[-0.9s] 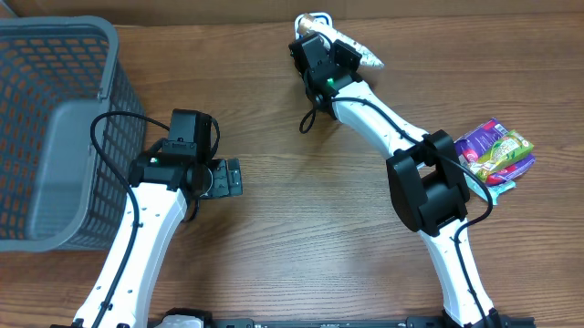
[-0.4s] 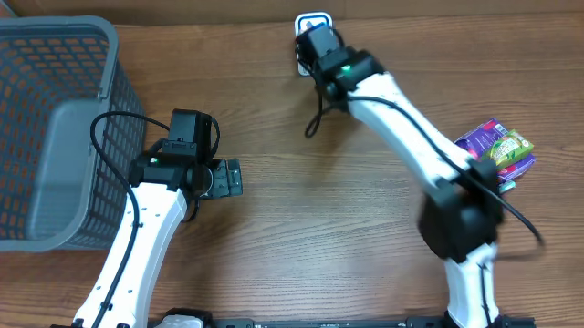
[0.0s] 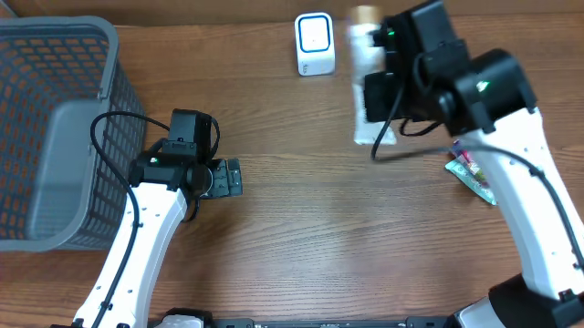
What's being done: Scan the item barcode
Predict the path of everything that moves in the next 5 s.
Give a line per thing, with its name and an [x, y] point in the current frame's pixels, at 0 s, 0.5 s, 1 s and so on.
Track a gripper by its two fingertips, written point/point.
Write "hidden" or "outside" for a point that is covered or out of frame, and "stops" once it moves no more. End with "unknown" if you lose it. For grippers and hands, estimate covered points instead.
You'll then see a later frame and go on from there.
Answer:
white tube with gold cap: [369, 77] [428, 127] [443, 149] stops
robot's left gripper: [187, 186]/[233, 180] [187, 186]/[233, 180] [187, 186]/[233, 180] [187, 186]/[233, 180] [187, 186]/[233, 180] [187, 186]/[233, 180] [187, 186]/[233, 180] [187, 186]/[233, 180] [187, 186]/[233, 180] [187, 186]/[233, 180] [160, 149]/[213, 145]
robot's right gripper: [379, 99]/[379, 99] [430, 143]/[430, 143] [426, 130]/[460, 160] [425, 134]/[474, 151] [450, 180]/[504, 194] [458, 162]/[516, 167] [437, 179]/[490, 172] [425, 186]/[476, 177] [422, 189]/[471, 181] stops

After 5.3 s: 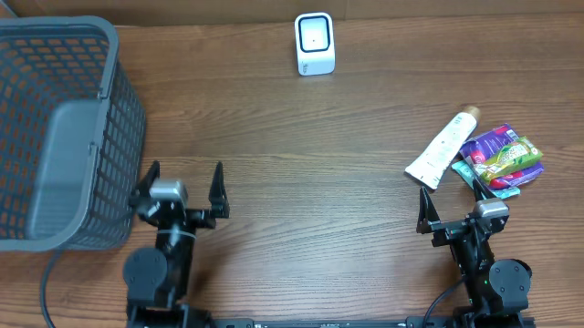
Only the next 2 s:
robot's left gripper: [162, 162]/[216, 164] [176, 185]/[227, 194] stops

